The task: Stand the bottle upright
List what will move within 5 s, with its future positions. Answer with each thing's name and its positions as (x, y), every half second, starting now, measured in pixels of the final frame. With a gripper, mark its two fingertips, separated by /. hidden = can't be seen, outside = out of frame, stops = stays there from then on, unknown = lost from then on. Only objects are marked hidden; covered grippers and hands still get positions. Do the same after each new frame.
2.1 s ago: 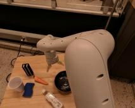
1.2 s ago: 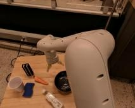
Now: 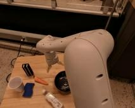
robot's right gripper: (48, 72)/(62, 65) (43, 81)/(55, 71) (38, 91)/(50, 79) (37, 98)/(49, 85) (38, 101)/(49, 87) (38, 100)/(49, 87) (40, 99)/(49, 88) (42, 97)/(48, 89) (41, 95)/(47, 87) stops

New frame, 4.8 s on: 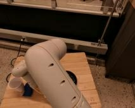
clear plastic bottle: (53, 100) (53, 100) (53, 100) (53, 100) (54, 99) (51, 96) (49, 91) (46, 88) (45, 87) stops
robot's right gripper: (41, 94)/(47, 87) (41, 94)/(47, 87) (40, 92)/(47, 85) (42, 92)/(47, 86) (43, 90)/(46, 87) (41, 87)/(44, 84) (38, 83)/(42, 79) (35, 79)/(39, 76) (35, 77)/(38, 74) (35, 76)/(39, 72) (36, 77)/(39, 74)

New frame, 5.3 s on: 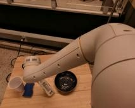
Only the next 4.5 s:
clear plastic bottle: (46, 87) (46, 87) (45, 81) (45, 76) (48, 73) (50, 69) (50, 66) (49, 64) (47, 63) (47, 62)
robot's right gripper: (36, 78)/(40, 75) (38, 80)/(41, 77) (37, 74)/(40, 70) (39, 69)/(43, 66) (41, 68)/(45, 65) (45, 64)/(49, 61) (46, 59)/(50, 57) (44, 57)/(48, 55) (41, 57)/(48, 54) (38, 60)/(50, 51)

